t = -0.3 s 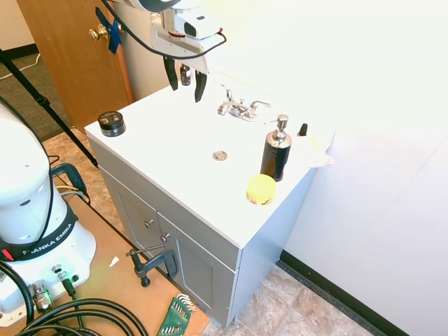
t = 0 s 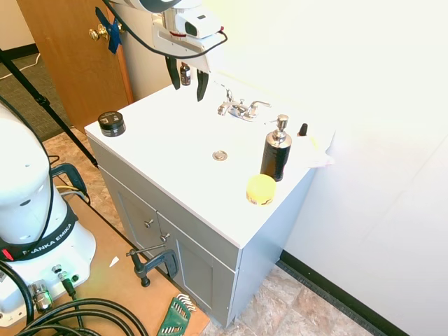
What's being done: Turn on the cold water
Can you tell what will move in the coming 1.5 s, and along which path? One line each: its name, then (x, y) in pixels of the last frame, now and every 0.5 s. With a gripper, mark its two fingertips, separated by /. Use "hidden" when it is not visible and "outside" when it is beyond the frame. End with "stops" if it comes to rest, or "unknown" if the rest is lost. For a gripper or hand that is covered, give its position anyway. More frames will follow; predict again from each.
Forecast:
gripper: (200, 96)/(179, 84) (239, 86)/(221, 77) (250, 82)/(231, 74) (282, 84)/(264, 79)

